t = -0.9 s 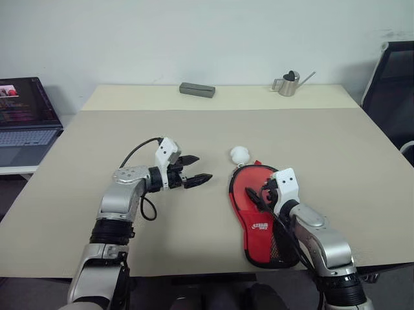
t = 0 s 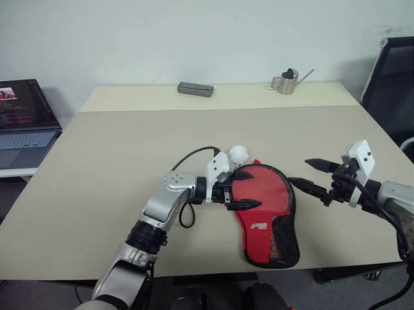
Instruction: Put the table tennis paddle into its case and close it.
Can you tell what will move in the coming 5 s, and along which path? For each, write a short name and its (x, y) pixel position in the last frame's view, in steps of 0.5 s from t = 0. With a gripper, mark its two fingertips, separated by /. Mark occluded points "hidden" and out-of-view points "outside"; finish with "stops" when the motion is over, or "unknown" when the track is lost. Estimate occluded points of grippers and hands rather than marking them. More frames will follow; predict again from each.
red and black paddle case: (265, 214) (265, 214) (265, 214) (265, 214) (265, 212) (265, 212) (265, 212) (265, 212) (267, 213) (272, 215) (274, 216)
white plush zipper charm: (239, 154) (240, 154) (240, 154) (240, 154) (239, 154) (238, 149) (250, 141) (276, 136) (303, 152) (315, 185) (327, 213)
left gripper: (263, 203)/(254, 176) (271, 214)/(264, 189) (276, 219)/(270, 191) (276, 220)/(271, 192) (276, 220)/(270, 192) (275, 220)/(270, 192) (275, 221)/(270, 192) (276, 221)/(271, 192) (278, 222)/(273, 194) (282, 223)/(277, 195) (284, 224)/(279, 195)
right gripper: (288, 178)/(305, 161) (289, 170)/(305, 152) (264, 155)/(280, 140) (234, 152)/(250, 143) (230, 158)/(243, 147) (234, 152)/(239, 147) (244, 145)/(250, 139) (270, 139)/(276, 134) (299, 156)/(304, 149) (313, 187)/(317, 181) (325, 215)/(330, 208)

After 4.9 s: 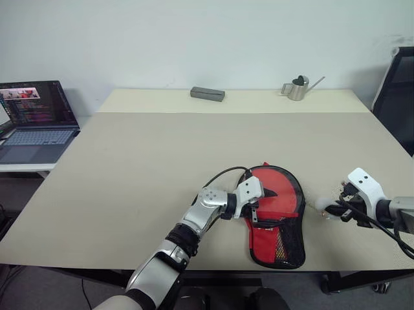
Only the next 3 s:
white plush zipper charm: (327, 207) (327, 235) (328, 262) (325, 274) (298, 283) (294, 287) (293, 291)
left gripper: (284, 223)/(278, 195) (286, 225)/(280, 196) (287, 226)/(282, 197) (288, 226)/(283, 197) (288, 225)/(282, 197) (283, 208)/(274, 179) (225, 178)/(207, 157)
right gripper: (325, 209)/(330, 203) (326, 239)/(331, 230) (327, 268)/(333, 257) (326, 282)/(331, 267) (327, 278)/(328, 247) (318, 227)/(323, 200) (310, 174)/(321, 157)

